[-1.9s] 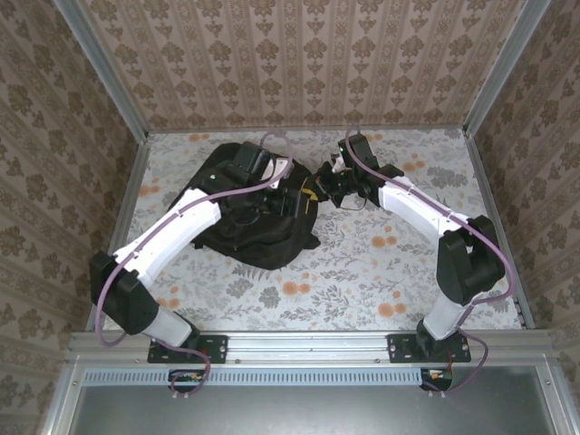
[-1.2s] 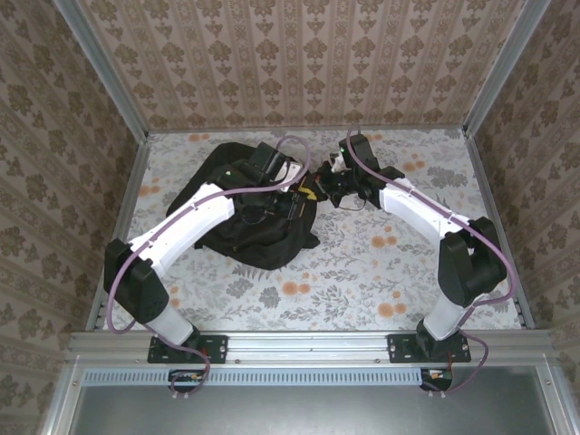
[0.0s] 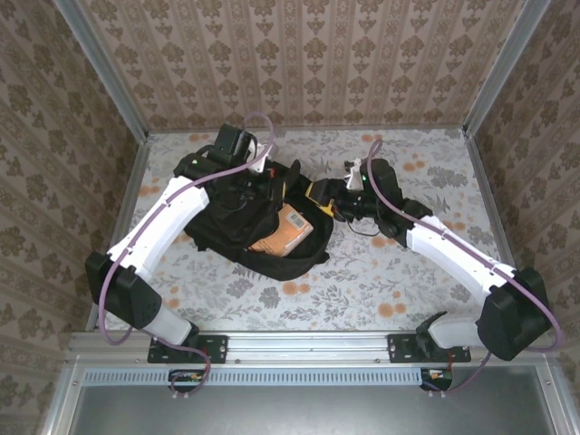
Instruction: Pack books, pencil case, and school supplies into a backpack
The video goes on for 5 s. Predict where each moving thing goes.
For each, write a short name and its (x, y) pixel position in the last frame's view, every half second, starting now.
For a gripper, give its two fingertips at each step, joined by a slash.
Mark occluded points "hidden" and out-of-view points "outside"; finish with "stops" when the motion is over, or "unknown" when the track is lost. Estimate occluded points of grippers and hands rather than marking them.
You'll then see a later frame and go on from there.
left gripper: (285, 188)/(282, 193) (285, 195)/(283, 199) (271, 189)/(269, 199) (248, 194)/(246, 204) (240, 203)/(238, 214) (228, 232)/(227, 242) (248, 226)/(244, 235) (272, 237)/(263, 237) (276, 236)/(270, 237) stops
right gripper: (306, 194)/(320, 208) (287, 181)/(296, 203) (276, 191)/(289, 213) (287, 223)/(309, 244) (265, 236)/(281, 247) (252, 215)/(266, 227) (256, 218)/(268, 227) (267, 214)/(275, 220) (276, 212)/(282, 217) (278, 212)/(283, 217) (295, 221)/(300, 218)

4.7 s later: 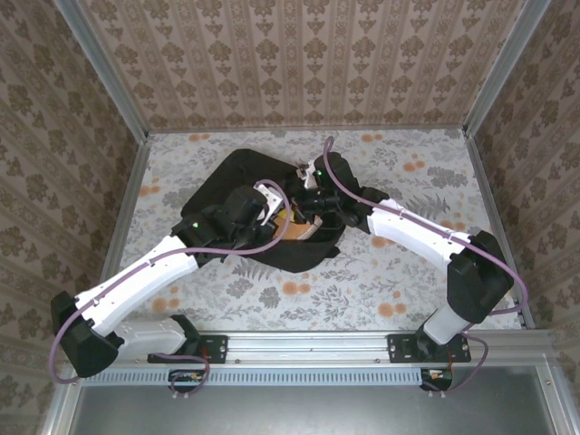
black backpack: (263, 210) (261, 213) (262, 218) (264, 220) (264, 221) (265, 222) (265, 223) stops
orange book: (288, 225) (287, 229) (287, 233) (287, 236) (287, 236) (287, 237) (287, 240) (287, 241) stops
left gripper: (274, 234)/(270, 235) (271, 241)/(268, 242) (271, 246)/(267, 246) (270, 245)/(268, 246) (271, 241)/(268, 244) (271, 241)/(268, 243) (271, 242)/(268, 244) (271, 243)/(268, 245) (273, 243)/(269, 247) (275, 243)/(270, 249) (251, 247)/(247, 255)
right gripper: (279, 212)/(283, 217) (306, 226)/(311, 219) (300, 235)/(308, 221) (292, 238)/(297, 228) (285, 243)/(290, 241) (273, 251)/(280, 253) (271, 257)/(277, 257) (271, 260)/(276, 260) (272, 262)/(274, 260) (274, 264)/(271, 260) (276, 266)/(270, 262)

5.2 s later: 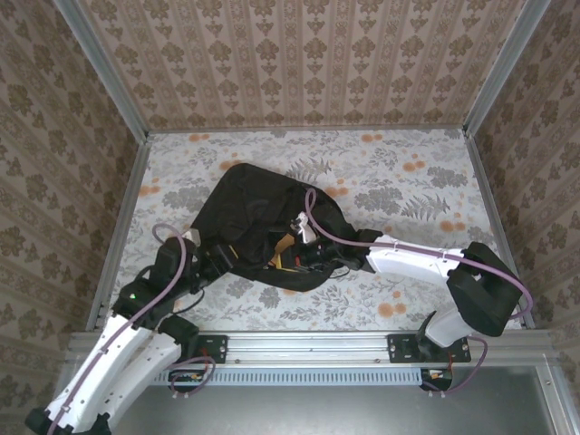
black backpack: (267, 227) (267, 227) (265, 228) (264, 228) (263, 228) (265, 226) (284, 214) (295, 208) (294, 208) (293, 208) (290, 213)
left gripper: (235, 250)/(232, 258) (234, 249)/(228, 258) (228, 250)/(224, 256) (223, 251)/(221, 254) (222, 249)/(220, 252) (223, 245)/(221, 247) (242, 211)/(238, 216) (252, 209)/(245, 219) (256, 230)/(248, 241) (266, 234)/(260, 241) (259, 238)/(256, 244)
right gripper: (277, 266)/(269, 263) (276, 267)/(269, 263) (284, 269)/(277, 266) (294, 272)/(286, 268) (317, 266)/(314, 265) (335, 257)/(333, 256) (318, 264)/(314, 261) (300, 262)/(297, 259) (293, 257)/(290, 254) (292, 259)/(289, 256) (301, 264)/(298, 261)

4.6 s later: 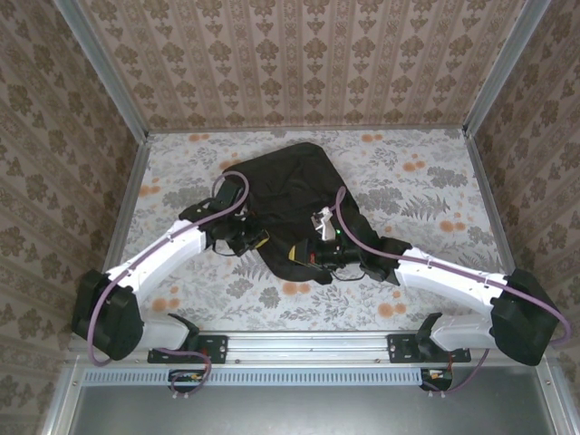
black backpack: (293, 208) (289, 214) (285, 217) (281, 219) stops
left gripper: (267, 235)/(263, 241) (257, 239)/(254, 244) (249, 243)/(246, 247) (243, 245)/(241, 249) (244, 246)/(241, 249) (245, 247)/(242, 249) (245, 247)/(242, 249) (243, 245)/(240, 247) (243, 244)/(240, 247) (245, 242)/(241, 246) (244, 235)/(234, 244)
right gripper: (292, 259)/(289, 256) (303, 265)/(300, 263) (312, 268)/(309, 266) (316, 266)/(314, 264) (302, 259)/(304, 257) (278, 257)/(296, 261) (275, 272)/(289, 274) (288, 269)/(288, 266) (295, 269)/(294, 266) (289, 273)/(289, 269) (266, 276)/(268, 270)

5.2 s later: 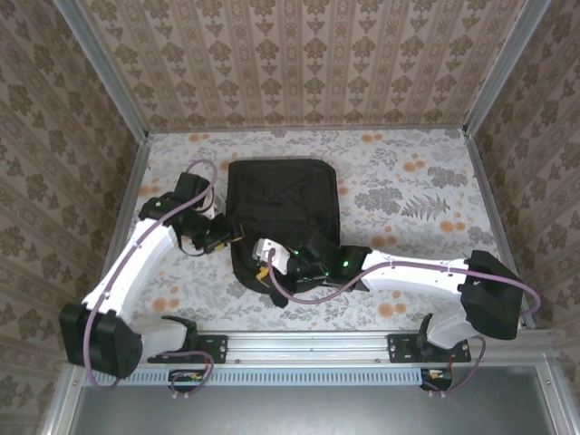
black backpack: (283, 225) (278, 225) (275, 224) (274, 225) (273, 226) (271, 226) (272, 224) (281, 217) (309, 227) stops
left gripper: (244, 233)/(231, 243) (239, 253)/(227, 261) (234, 263)/(226, 269) (229, 267)/(226, 271) (224, 267)/(221, 270) (220, 263)/(217, 267) (220, 259)/(217, 262) (226, 247)/(222, 249) (237, 217)/(229, 222) (251, 248)/(237, 256) (250, 253)/(243, 258)
right gripper: (257, 277)/(260, 270) (242, 275)/(248, 266) (237, 277)/(242, 269) (241, 282)/(245, 277) (253, 288)/(255, 285) (272, 282)/(275, 278) (297, 270)/(299, 266) (303, 270)/(305, 266) (286, 285)/(289, 280) (271, 277)/(275, 271) (271, 278)/(275, 273)

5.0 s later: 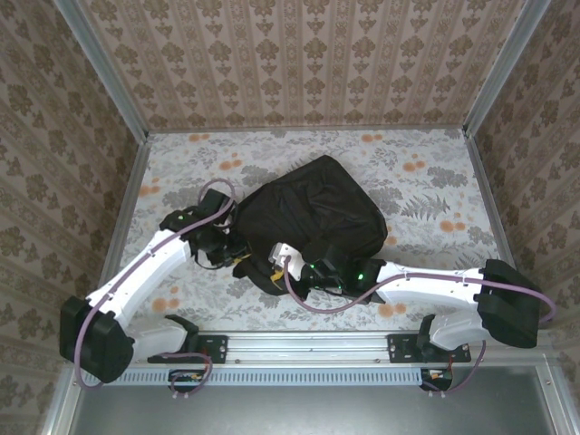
black backpack: (307, 226) (304, 226) (301, 226) (297, 226) (308, 222) (322, 221) (327, 223) stops
left gripper: (250, 253)/(243, 258) (240, 253)/(236, 257) (234, 254)/(231, 257) (229, 256)/(227, 258) (248, 243)/(242, 249) (251, 225)/(248, 234) (243, 218)/(228, 225) (230, 217)/(195, 219) (207, 214)/(168, 217) (209, 214)/(167, 218) (210, 206)/(167, 208)
right gripper: (271, 278)/(275, 273) (277, 275)/(280, 271) (290, 271)/(293, 268) (306, 267)/(309, 265) (334, 257)/(336, 254) (368, 243)/(372, 241) (371, 228)/(381, 230) (366, 210)/(392, 218) (396, 199)/(449, 205) (393, 210)/(444, 215) (387, 201)/(440, 206)

